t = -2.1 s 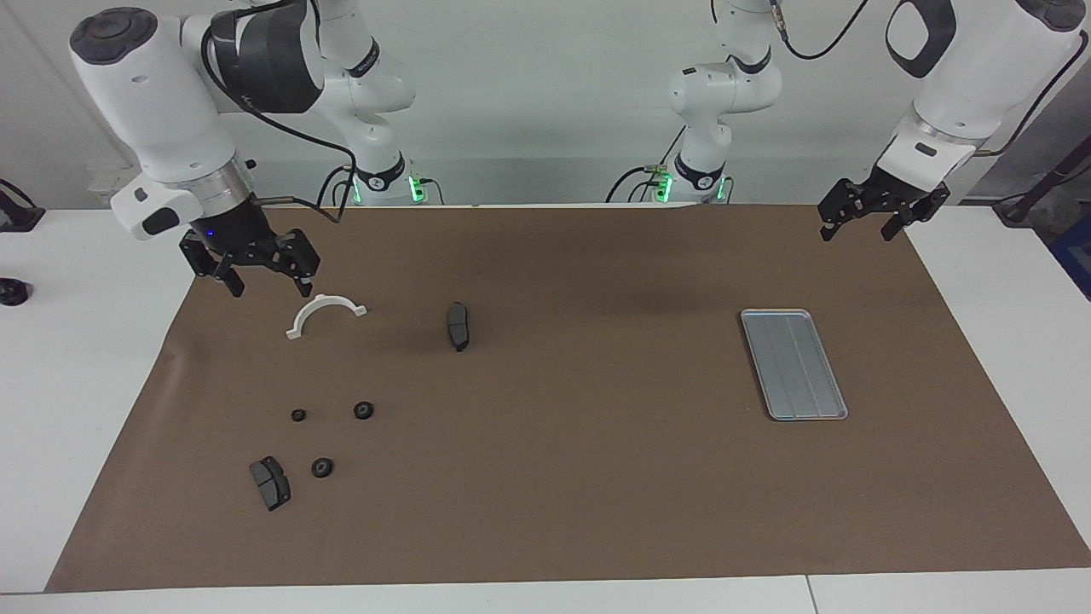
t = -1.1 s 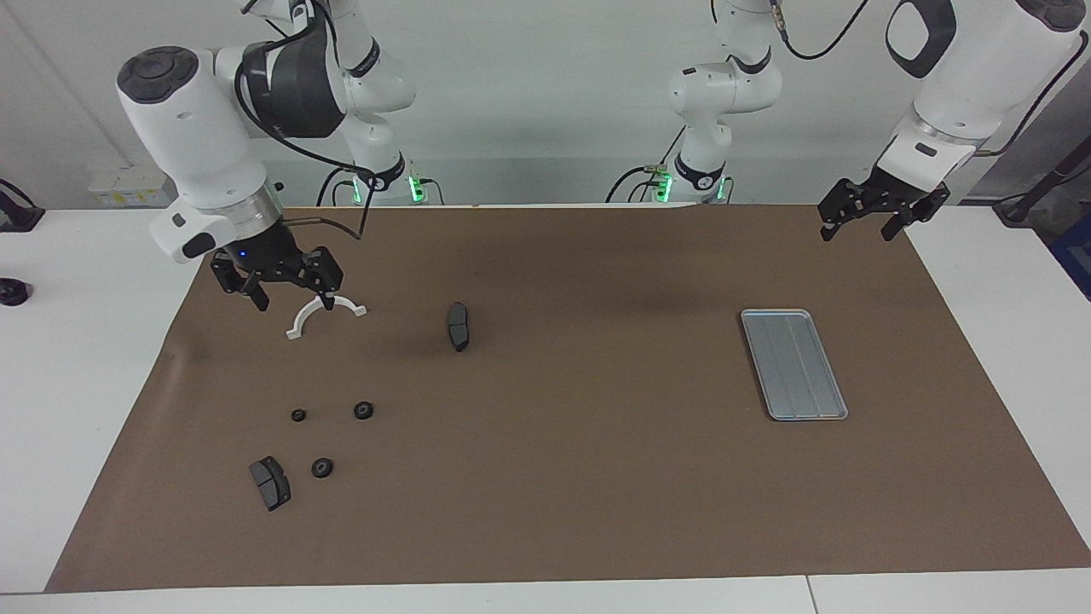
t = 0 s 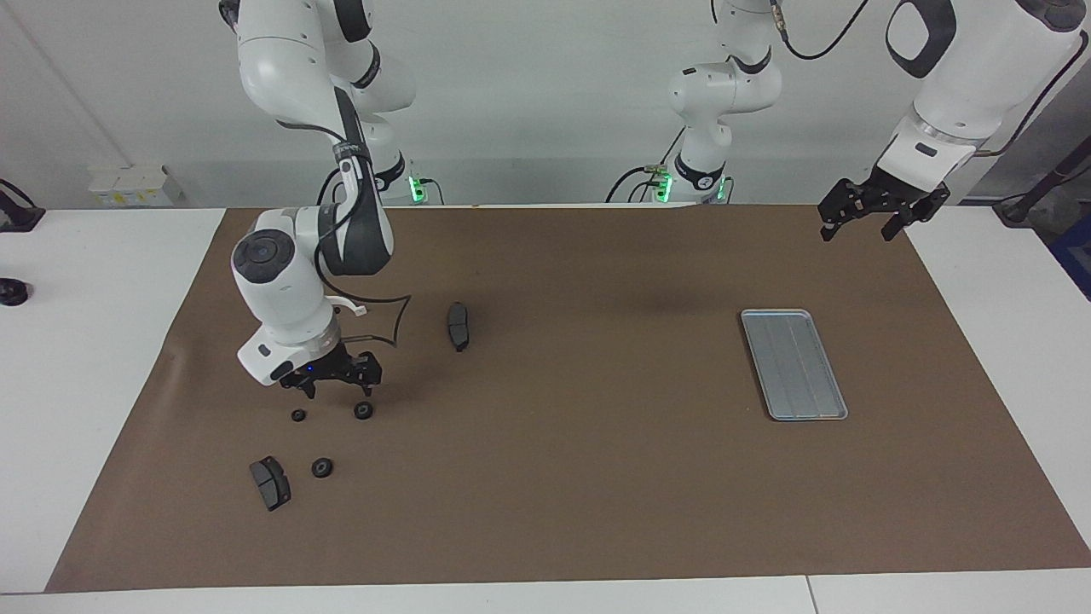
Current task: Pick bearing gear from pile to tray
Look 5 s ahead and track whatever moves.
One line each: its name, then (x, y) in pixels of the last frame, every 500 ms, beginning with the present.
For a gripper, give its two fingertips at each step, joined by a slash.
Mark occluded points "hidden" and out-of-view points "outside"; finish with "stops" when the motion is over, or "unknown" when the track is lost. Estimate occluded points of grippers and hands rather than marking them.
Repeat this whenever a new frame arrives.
black bearing gear: (363, 409) (363, 409) (363, 409) (369, 408) (437, 389) (533, 368) (617, 355) (634, 360) stops
robot's left gripper: (830, 236)/(886, 234) (830, 236)/(886, 234) (830, 236)/(886, 234) (830, 236)/(886, 234) (830, 236)/(886, 234) (826, 240)/(884, 240) (805, 300)/(859, 295) (752, 349)/(798, 337) (656, 378)/(694, 357) (620, 375)/(653, 353) (624, 372)/(646, 356)
robot's right gripper: (325, 400)/(377, 397) (337, 413)/(383, 410) (346, 414)/(375, 412) (353, 413)/(371, 411) (463, 386)/(482, 381) (589, 353)/(605, 347) (628, 358)/(646, 351) (603, 365)/(649, 353) (482, 413)/(534, 405) (329, 453)/(385, 449) (302, 466)/(353, 464)

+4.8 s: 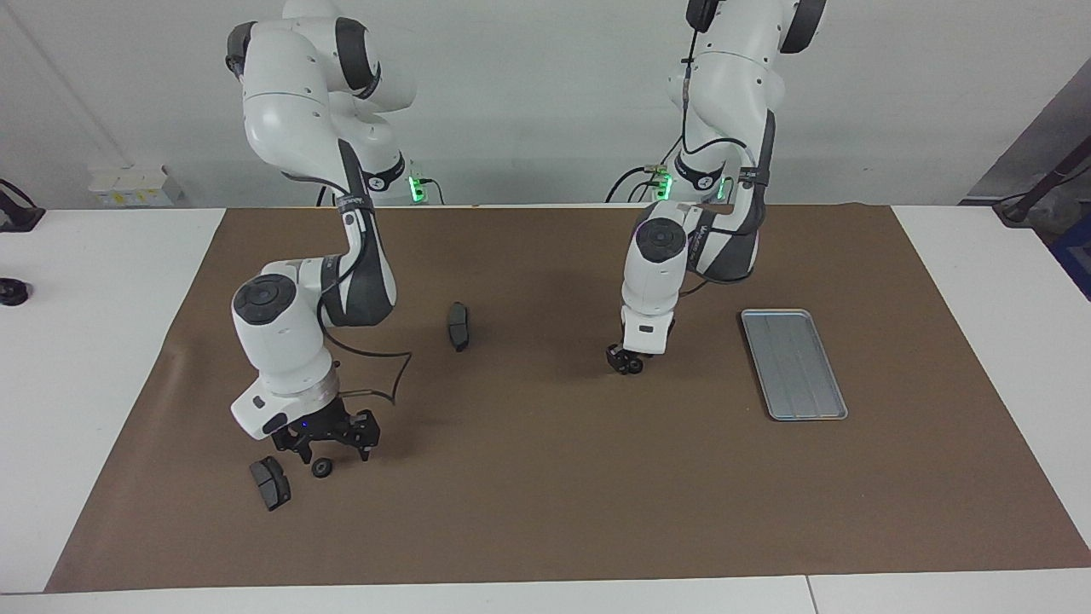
black bearing gear: (634, 365) (635, 365) (656, 361) (742, 352) (799, 347) (777, 351) stops
black bearing gear: (322, 467) (322, 467) (322, 467) (322, 467) (368, 461) (472, 443) (564, 403) (627, 378) (639, 377) stops
robot's left gripper: (624, 370)/(647, 354) (626, 371)/(643, 359) (643, 368)/(655, 359) (770, 346)/(785, 339) (787, 349)/(801, 343) (772, 352)/(800, 342) (800, 328)/(844, 314) (743, 347)/(785, 328) (694, 375)/(732, 353) (635, 387)/(670, 364) (626, 379)/(651, 363)
robot's right gripper: (309, 460)/(361, 457) (287, 467)/(336, 467) (300, 465)/(337, 464) (307, 464)/(329, 465) (329, 466)/(349, 466) (471, 441)/(490, 438) (587, 396)/(604, 390) (631, 366)/(651, 358) (584, 388)/(627, 378) (433, 431)/(481, 427) (287, 443)/(335, 445)

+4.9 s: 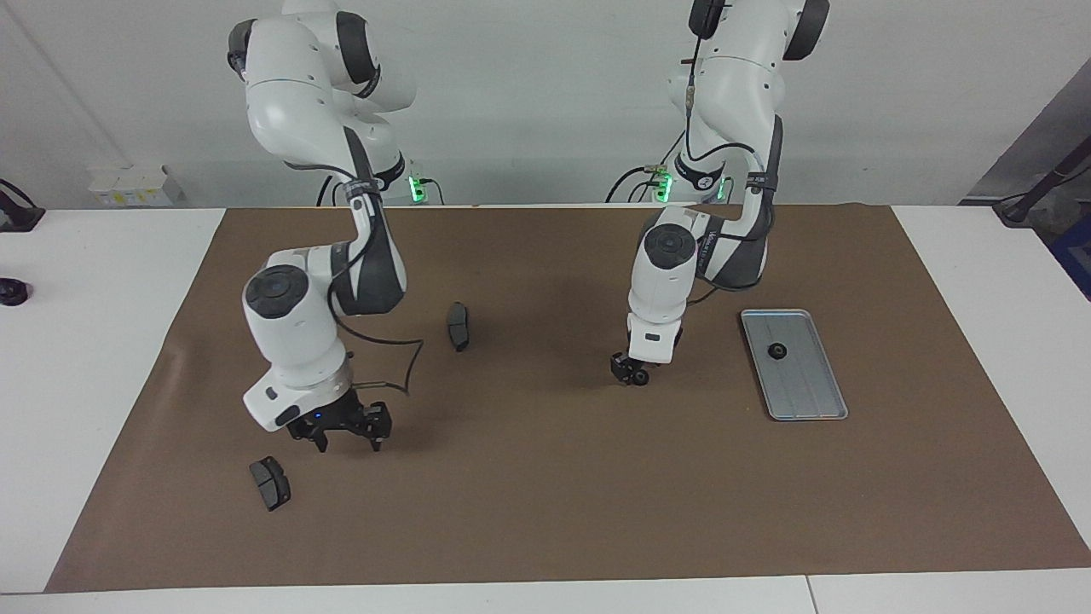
black bearing gear: (639, 377) (639, 377) (639, 377) (704, 361) (773, 344) (800, 338) stops
small black bearing gear: hidden hidden (298, 414) (298, 414) (298, 414) (338, 412) (405, 408) (472, 405) (551, 399) (615, 394) (615, 394)
robot's left gripper: (627, 380)/(653, 363) (626, 380)/(647, 366) (643, 375)/(655, 367) (779, 350)/(793, 342) (806, 339)/(819, 333) (789, 334)/(811, 326) (798, 327)/(840, 314) (787, 313)/(834, 299) (770, 311)/(816, 295) (752, 330)/(796, 313) (682, 363)/(721, 343)
robot's right gripper: (310, 446)/(359, 446) (276, 427)/(319, 430) (281, 409)/(313, 413) (278, 411)/(305, 415) (282, 414)/(307, 417) (292, 415)/(304, 417) (322, 421)/(335, 422) (447, 411)/(461, 408) (594, 373)/(607, 368) (599, 388)/(632, 374) (529, 365)/(574, 355)

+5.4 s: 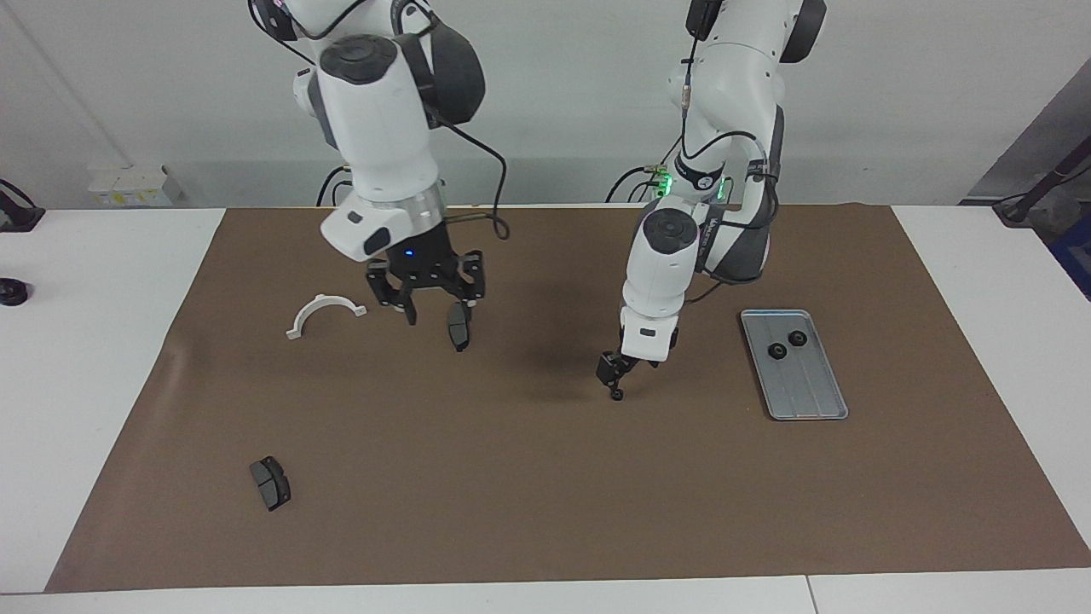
small black bearing gear: (615, 394) (615, 394) (615, 394) (624, 394) (695, 390) (804, 378) stops
robot's left gripper: (615, 387)/(652, 365) (605, 394)/(630, 380) (606, 394)/(626, 382) (616, 393)/(624, 388) (678, 386)/(685, 380) (817, 370)/(825, 366) (800, 375)/(811, 371) (782, 368)/(825, 360) (738, 324)/(788, 322) (772, 273)/(825, 268) (808, 223)/(862, 217)
robot's right gripper: (415, 320)/(466, 317) (277, 258)/(340, 260) (269, 250)/(330, 253) (285, 247)/(344, 249) (271, 246)/(330, 249) (265, 246)/(324, 250) (264, 246)/(323, 250) (264, 245)/(324, 249) (262, 238)/(322, 243) (249, 218)/(311, 222) (251, 226)/(313, 230)

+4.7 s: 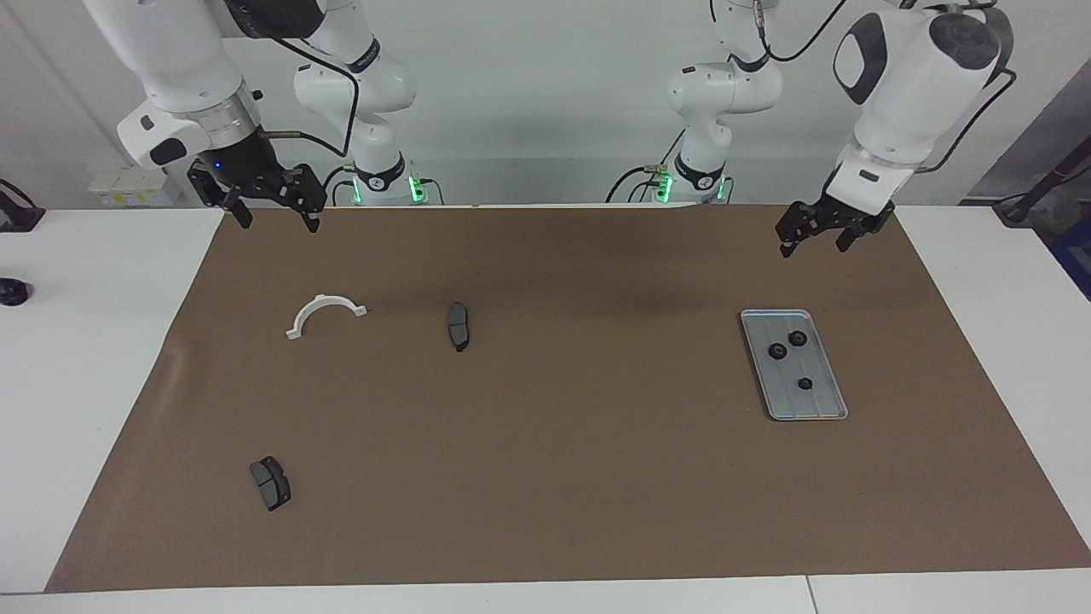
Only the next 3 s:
robot's left gripper: (792, 248)/(844, 242) (806, 226)/(860, 220) stops

